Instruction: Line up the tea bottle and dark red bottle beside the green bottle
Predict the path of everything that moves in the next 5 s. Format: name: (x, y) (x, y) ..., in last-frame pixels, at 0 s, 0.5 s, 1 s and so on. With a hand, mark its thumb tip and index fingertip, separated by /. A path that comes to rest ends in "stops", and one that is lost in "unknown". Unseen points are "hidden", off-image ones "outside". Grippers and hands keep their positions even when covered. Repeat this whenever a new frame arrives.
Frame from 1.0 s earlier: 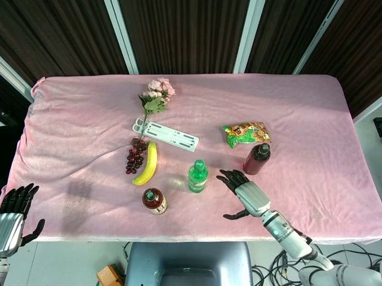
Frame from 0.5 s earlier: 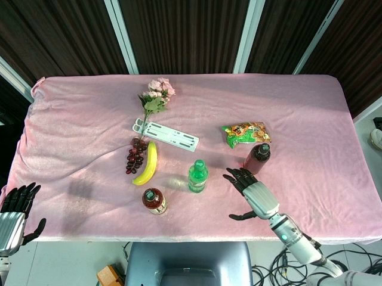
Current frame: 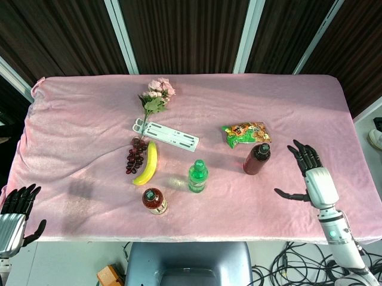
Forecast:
dark red bottle: (257, 159) (257, 159) (257, 160) (253, 163) (238, 168) (226, 175) (224, 177) (222, 178) stops
left robot hand: (45, 220)/(41, 187) (47, 218)/(43, 186) (47, 218)/(43, 185) (46, 219)/(42, 186) (46, 219)/(42, 186) (44, 219)/(40, 186) (44, 220)/(39, 187) (44, 220)/(40, 187) (48, 220)/(44, 187) (73, 222)/(70, 186) (119, 225)/(118, 183)
right robot hand: (275, 189)/(288, 146) (268, 172)/(280, 134) (254, 170)/(261, 141) (245, 170)/(249, 153) (230, 175)/(233, 157) (217, 181)/(220, 163) (215, 183)/(218, 166) (215, 184)/(216, 164) (224, 190)/(226, 153) (251, 203)/(253, 161) (280, 217)/(284, 173)

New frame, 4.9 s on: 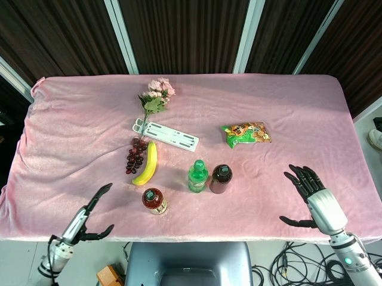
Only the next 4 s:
amber tea bottle with cream label: (155, 201) (155, 201) (156, 201) (158, 200) (162, 186) (174, 179) (178, 179) (178, 182) (176, 182)
left robot hand: (113, 225)/(112, 184) (143, 222)/(143, 182) (159, 215)/(164, 185) (162, 209)/(165, 188) (167, 196)/(169, 175) (179, 187)/(181, 167) (182, 187)/(185, 167) (183, 190)/(185, 170) (180, 191)/(181, 160)

